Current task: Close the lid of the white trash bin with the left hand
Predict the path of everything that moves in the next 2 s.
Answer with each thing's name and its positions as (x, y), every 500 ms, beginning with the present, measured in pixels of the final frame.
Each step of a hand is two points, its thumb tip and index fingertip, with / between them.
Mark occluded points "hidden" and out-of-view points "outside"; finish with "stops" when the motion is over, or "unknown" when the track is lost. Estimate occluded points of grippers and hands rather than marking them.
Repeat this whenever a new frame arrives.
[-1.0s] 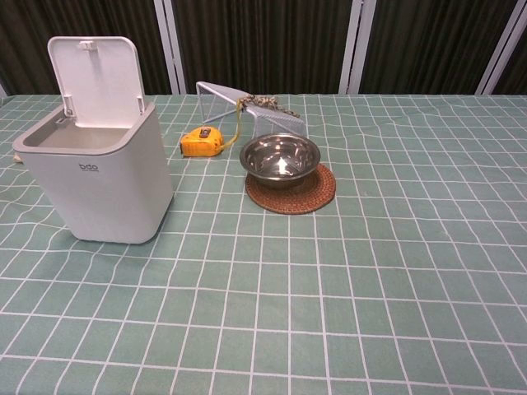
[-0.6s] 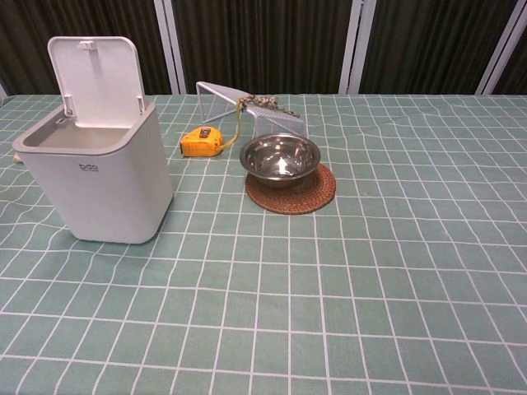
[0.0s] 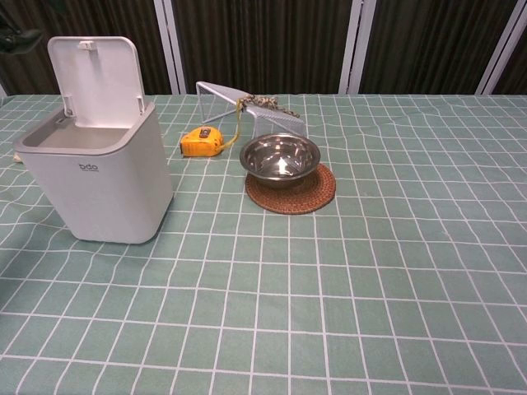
white trash bin lid: (97, 82) (91, 83) (86, 125) stops
left black robot hand: (40, 34)/(63, 10) (55, 68)/(72, 38) (16, 151)/(64, 132) outside outside

